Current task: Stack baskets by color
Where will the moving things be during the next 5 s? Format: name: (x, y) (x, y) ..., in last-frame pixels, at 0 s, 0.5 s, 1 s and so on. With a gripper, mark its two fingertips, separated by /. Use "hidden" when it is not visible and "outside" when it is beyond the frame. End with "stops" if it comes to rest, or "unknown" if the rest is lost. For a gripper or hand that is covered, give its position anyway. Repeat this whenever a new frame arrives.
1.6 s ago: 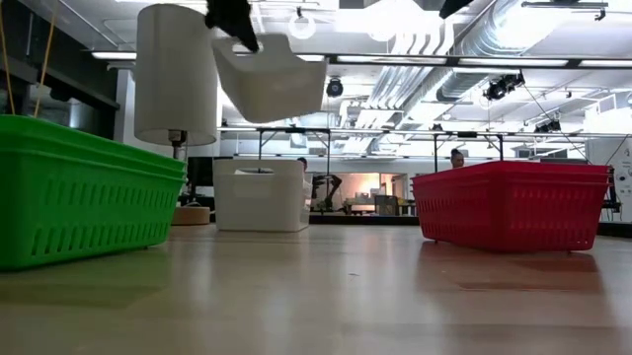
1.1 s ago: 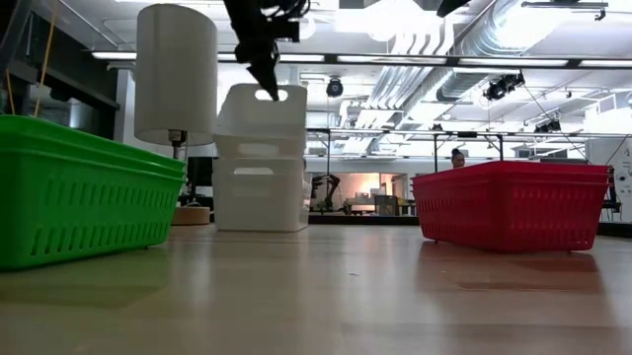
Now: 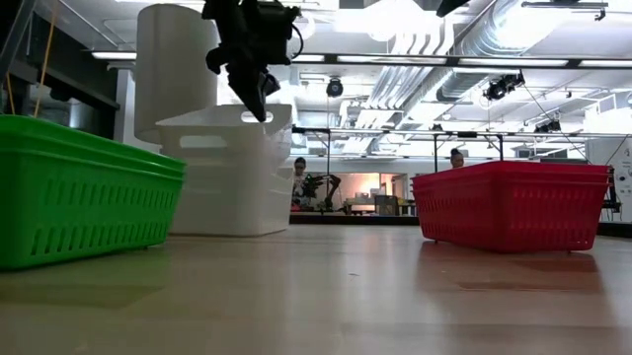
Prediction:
white plastic basket: (228, 154) (226, 162) (224, 170) stops
robot's left gripper: (261, 121)/(261, 121) (258, 149)/(258, 149) (268, 149)/(265, 147) (280, 99)/(279, 90) outside outside outside outside outside outside (134, 22)/(134, 22)
robot's right gripper: outside/(438, 16) outside/(439, 16) (423, 0)/(439, 17) (424, 2)/(439, 17) (449, 30)/(459, 40) outside outside outside stops

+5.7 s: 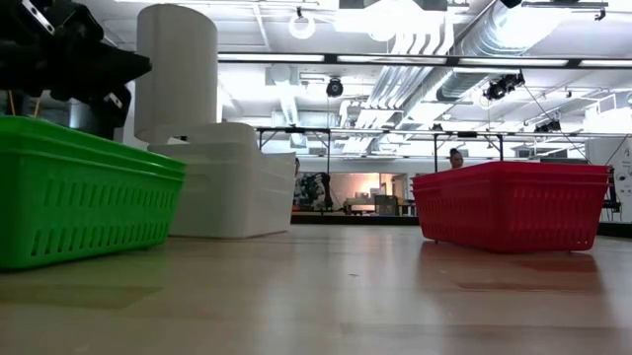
robot's right gripper: outside outside outside (497, 47)/(497, 47) (498, 87)/(498, 87) (502, 83)/(502, 83) (502, 83)/(502, 83) stops

